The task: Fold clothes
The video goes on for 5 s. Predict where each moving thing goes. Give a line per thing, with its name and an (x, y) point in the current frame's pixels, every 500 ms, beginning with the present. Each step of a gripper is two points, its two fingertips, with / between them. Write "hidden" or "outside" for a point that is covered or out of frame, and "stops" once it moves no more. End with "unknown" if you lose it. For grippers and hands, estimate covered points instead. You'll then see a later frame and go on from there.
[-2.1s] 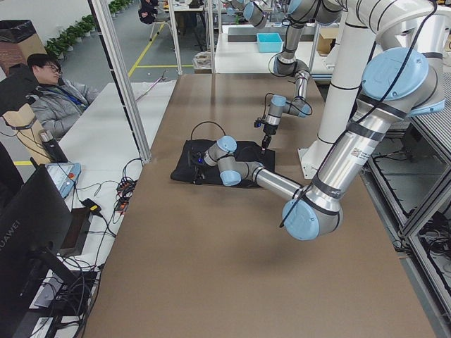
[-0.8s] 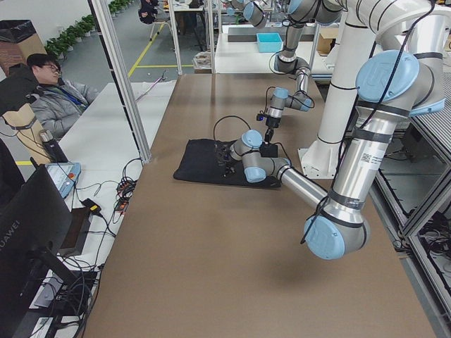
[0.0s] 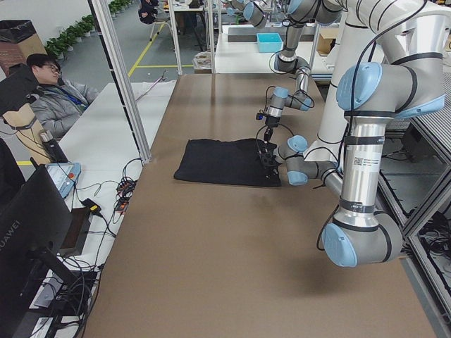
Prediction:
black garment: (228, 163) (228, 163) (228, 163) (228, 163) (232, 162) (239, 160) (246, 159) (242, 159) (237, 160) (232, 160) (230, 160)
left gripper: (266, 177)/(271, 178) (272, 181)/(276, 182) (277, 184)/(281, 186) (280, 187)/(284, 188) (283, 183)/(285, 184) (288, 174)/(290, 176) (292, 166)/(295, 167) (282, 162)/(284, 163) (269, 159)/(271, 160) (252, 160)/(254, 161) (242, 160)/(244, 161)
right gripper: (265, 144)/(268, 145) (264, 145)/(267, 146) (264, 145)/(267, 146) (264, 146)/(266, 146) (267, 143)/(269, 144) (274, 138)/(275, 138) (280, 132)/(282, 133) (275, 131)/(277, 131) (266, 131)/(268, 132) (251, 134)/(253, 135) (243, 135)/(245, 136)

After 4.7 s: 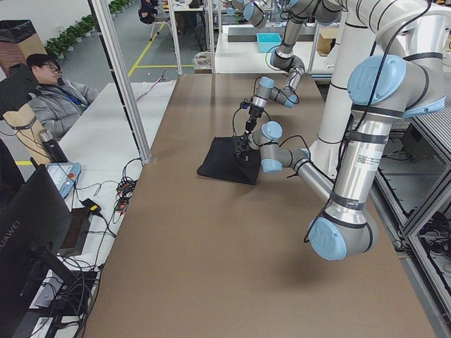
left gripper: (245, 161)/(247, 161) (240, 160)/(243, 161) (236, 160)/(239, 161) (233, 160)/(235, 161) (230, 162)/(233, 163) (227, 166)/(231, 167) (224, 172)/(228, 173) (221, 178)/(226, 180) (220, 180)/(225, 182) stops
right gripper: (245, 136)/(247, 137) (242, 135)/(244, 136) (239, 134)/(241, 135) (236, 133)/(239, 134) (234, 133)/(238, 134) (233, 134)/(237, 136) (231, 138)/(236, 139) (230, 142)/(234, 143) (223, 138)/(227, 140) (214, 131)/(217, 133) (205, 125)/(208, 125)

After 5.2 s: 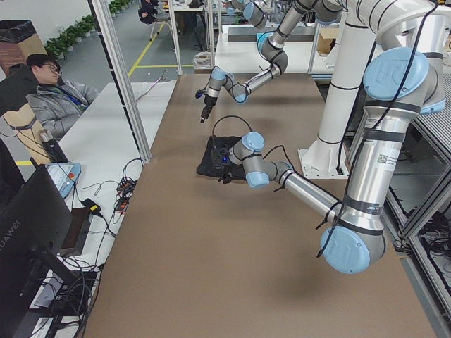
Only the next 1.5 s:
left gripper: (218, 181)/(224, 183) (213, 223)/(218, 225) (207, 265)/(213, 267) (204, 290)/(209, 293)
right gripper: (201, 122)/(204, 123) (208, 107)/(212, 107) (216, 92)/(220, 91) (221, 83)/(225, 82)

